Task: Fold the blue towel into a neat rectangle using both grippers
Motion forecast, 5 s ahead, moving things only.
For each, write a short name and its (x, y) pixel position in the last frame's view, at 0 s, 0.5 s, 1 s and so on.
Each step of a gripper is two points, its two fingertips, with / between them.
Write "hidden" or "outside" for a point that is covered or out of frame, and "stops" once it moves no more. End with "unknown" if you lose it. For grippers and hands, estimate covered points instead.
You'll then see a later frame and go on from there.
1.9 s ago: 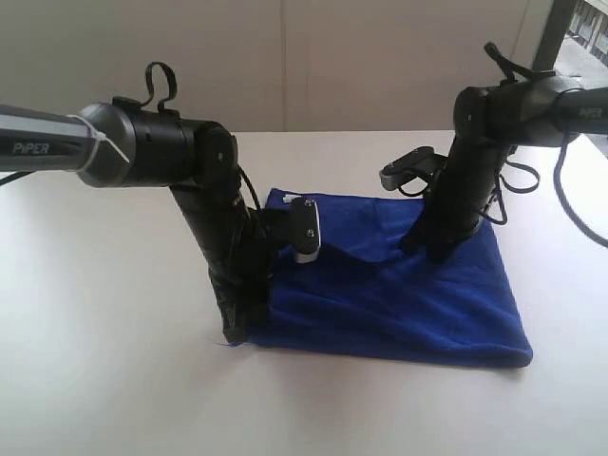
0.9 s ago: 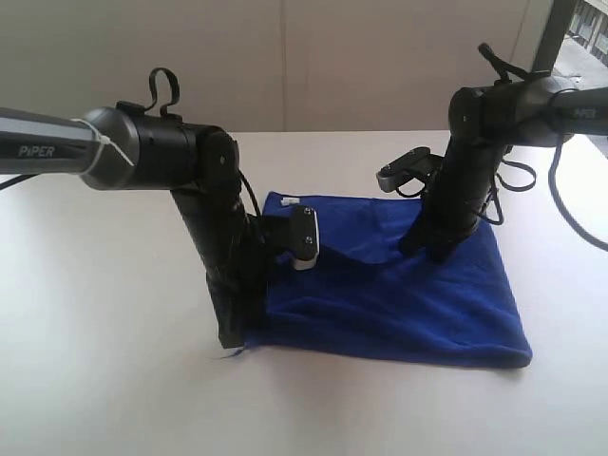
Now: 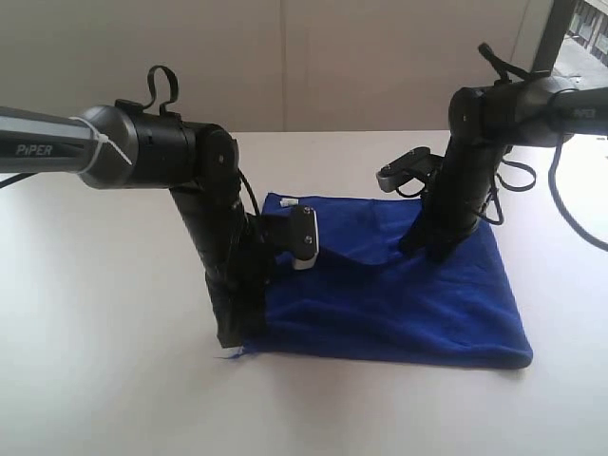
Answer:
robot's left gripper: (262, 310)/(264, 340) (266, 329)/(267, 333) (266, 314)/(266, 319) (255, 325)/(255, 329) (255, 310)/(255, 347) (290, 234)/(302, 284) (368, 227)/(388, 276) (373, 223)/(398, 268) (376, 243)/(393, 272) (383, 251)/(385, 255) (376, 234)/(394, 262)

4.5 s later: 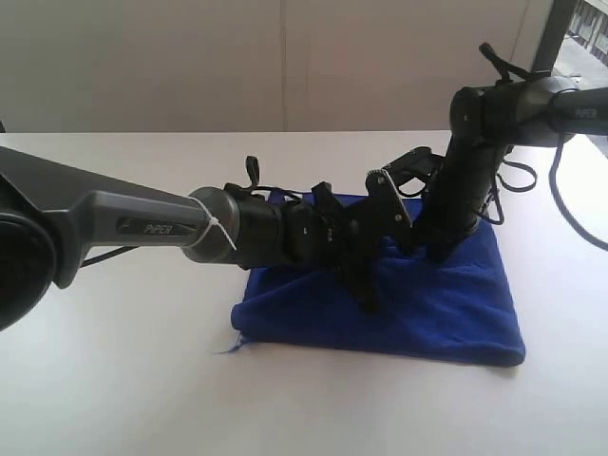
robot's left gripper: (383, 251)/(385, 255) (376, 234)/(394, 262) (383, 239)/(386, 244) (352, 210)/(354, 213) (303, 171)/(306, 174) (287, 188)/(290, 191) (284, 184)/(292, 194) (265, 153)/(288, 183) (270, 111)/(298, 141) (280, 110)/(283, 112) (351, 186)/(352, 188)
robot's right gripper: (428, 266)/(428, 266) (424, 262)/(424, 262) (423, 262)/(424, 262) (423, 262)/(424, 262) (423, 262)/(424, 262) (423, 263)/(424, 263) (423, 263)/(424, 263) (423, 263)/(424, 263) (410, 249)/(432, 236) (439, 143)/(440, 142) (454, 155)/(454, 155)

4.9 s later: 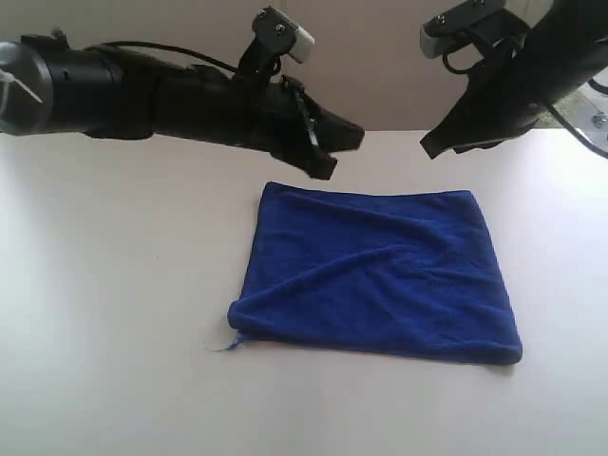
robot's left gripper: (362, 141)/(364, 143) (246, 169)/(247, 171) (262, 196)/(263, 198) (296, 196)/(297, 198) (295, 211)/(296, 212) (289, 218)/(291, 219) (285, 221)/(286, 223) stops
robot's right gripper: (454, 148)/(454, 147) (382, 203)/(382, 203) (297, 283)/(298, 283) (287, 299)/(287, 299) (290, 308)/(290, 308) (288, 316)/(288, 316) (284, 317)/(285, 317) (286, 335)/(286, 335) (287, 325)/(288, 324) (254, 322)/(255, 322) (241, 364)/(241, 364)

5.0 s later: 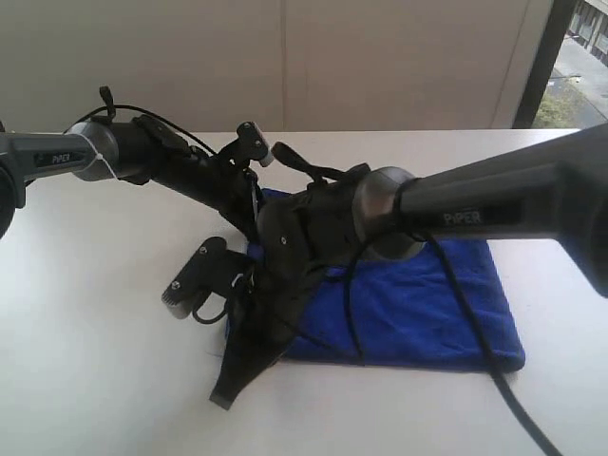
robot's left gripper: (284, 221)/(286, 223) (284, 221)/(286, 223) (284, 221)/(286, 223) (284, 221)/(286, 223) (283, 219)/(285, 220) (298, 186)/(299, 187) (353, 250)/(353, 253) (368, 287)/(369, 289) (368, 292)/(369, 295) (369, 297)/(370, 300) (371, 297)/(371, 300)
robot's right gripper: (241, 364)/(241, 364) (247, 323)/(247, 323) (252, 345)/(252, 345) (247, 351)/(247, 351) (265, 273)/(265, 273) (362, 245)/(362, 245) (439, 174)/(439, 174) (399, 196)/(399, 196) (392, 207)/(392, 207) (390, 211)/(390, 211) (389, 204)/(389, 204)

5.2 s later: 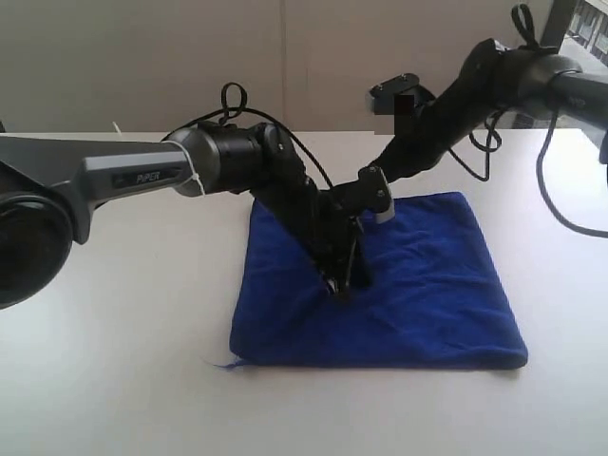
blue towel: (374, 289) (374, 289) (374, 287) (372, 285) (372, 285) (372, 285) (372, 285) (371, 280) (371, 274) stops
robot's left gripper: (375, 285)/(376, 287) (371, 310)/(371, 312) (363, 324)/(365, 327) (364, 324)/(364, 327) (365, 323)/(366, 326) (317, 298)/(318, 300) (301, 320)/(302, 323) (303, 319)/(304, 322) (303, 321)/(304, 323) (311, 216)/(313, 219) (179, 148)/(183, 149)
robot's right gripper: (380, 182)/(380, 182) (353, 200)/(353, 200) (349, 210)/(349, 210) (346, 203)/(346, 203) (323, 195)/(323, 195) (322, 186)/(322, 186) (319, 197)/(319, 197) (320, 204)/(320, 204) (320, 198)/(320, 198) (385, 156)/(385, 156) (469, 275)/(469, 275)

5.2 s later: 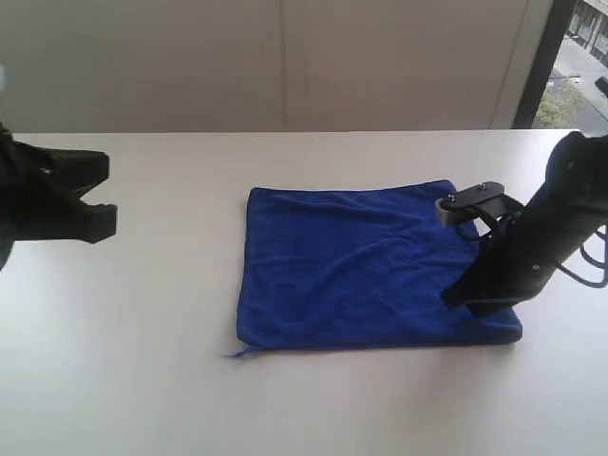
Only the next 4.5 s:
blue towel: (371, 272) (361, 277) (325, 297) (313, 313) stops
robot's left gripper: (104, 160)/(108, 161) (64, 206)/(69, 207) (67, 210)/(71, 211) (71, 218)/(75, 219) (80, 234)/(84, 235) (80, 234)/(84, 236) (80, 235)/(84, 236) stops
robot's right gripper: (470, 311)/(470, 311) (461, 341)/(461, 341) (370, 390)/(370, 390) (255, 422)/(255, 422) (392, 293)/(392, 293) (410, 371)/(410, 371) (352, 423)/(352, 423) (310, 448)/(310, 448) (359, 326)/(359, 326) (406, 347)/(406, 347)

